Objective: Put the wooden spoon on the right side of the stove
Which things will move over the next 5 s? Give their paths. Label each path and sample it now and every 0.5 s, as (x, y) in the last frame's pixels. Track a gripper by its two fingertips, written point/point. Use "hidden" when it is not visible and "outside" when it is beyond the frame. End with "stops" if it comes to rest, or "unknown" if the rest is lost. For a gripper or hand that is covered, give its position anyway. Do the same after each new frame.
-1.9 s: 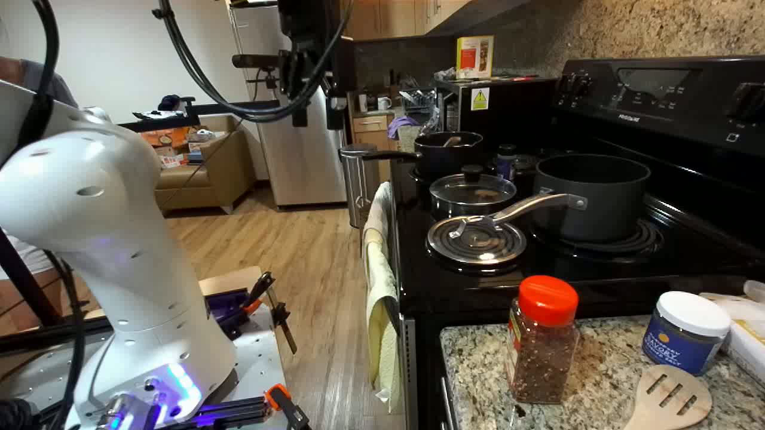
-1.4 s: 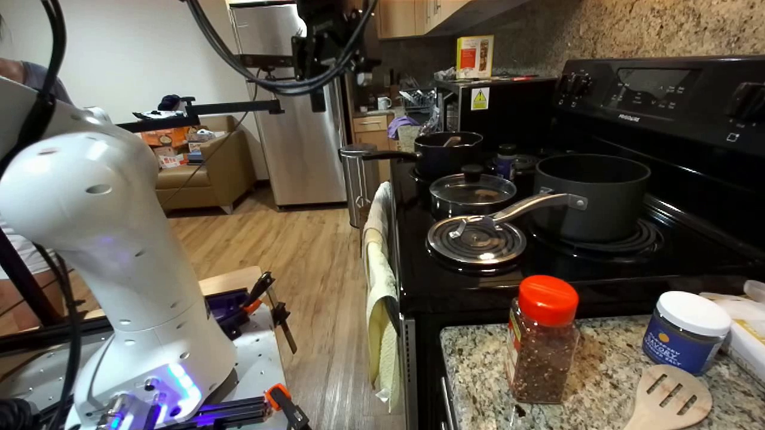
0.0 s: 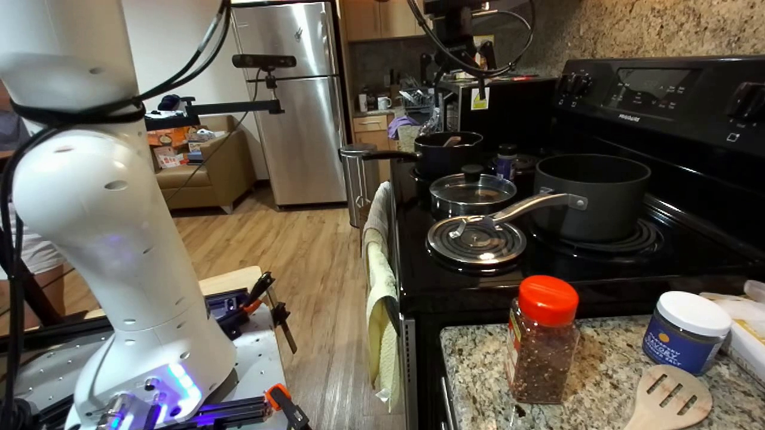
gripper: (482, 100)/(440, 107) (479, 114)/(441, 117) (473, 127)/(436, 128) (475, 127)/(440, 130) (464, 158)/(434, 160) (454, 170)/(440, 171) (450, 170)/(447, 170) (451, 162)/(448, 162) (454, 143)/(451, 144) (459, 141)/(448, 142) (468, 139)/(442, 142)

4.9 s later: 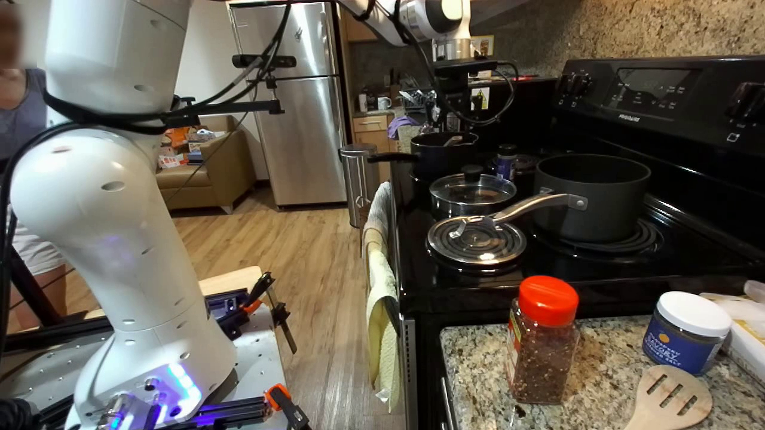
wooden spoon: (449, 143) (449, 143) (449, 143) (448, 142) (441, 127) (442, 116) (463, 110) (487, 110) (510, 110) (563, 119) (644, 202)
gripper: (467, 139)/(443, 142) (471, 136)/(438, 140) (463, 142)/(444, 144) (458, 144)/(448, 145) (456, 125)/(447, 127) (456, 100)/(444, 102) (466, 104)/(451, 105) (458, 143)/(442, 142) (456, 144)/(440, 142) (508, 138)/(489, 134) (559, 238)/(537, 221)

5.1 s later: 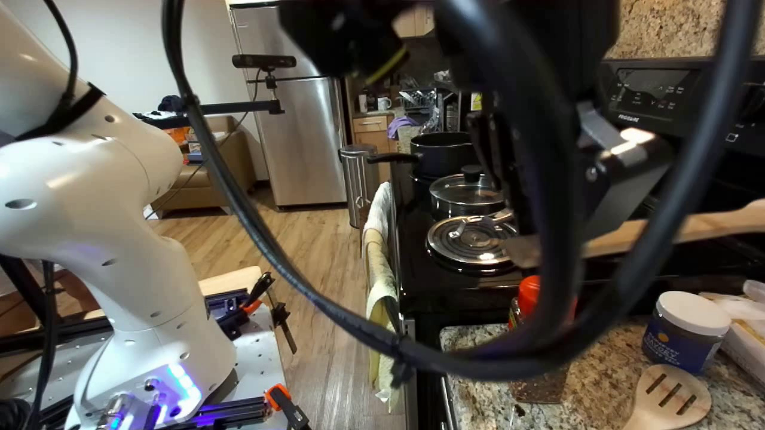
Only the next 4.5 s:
wooden spoon: (661, 232) (641, 333) (636, 385) (617, 388) (609, 382) (618, 402) (631, 424) (629, 418) stops
gripper: (559, 276)/(537, 255) (514, 369)/(499, 343) (506, 423)/(492, 395) outside/(490, 406) (517, 418)/(500, 394) outside/(497, 426) outside outside/(481, 427) outside/(473, 398) (492, 305)/(432, 238)

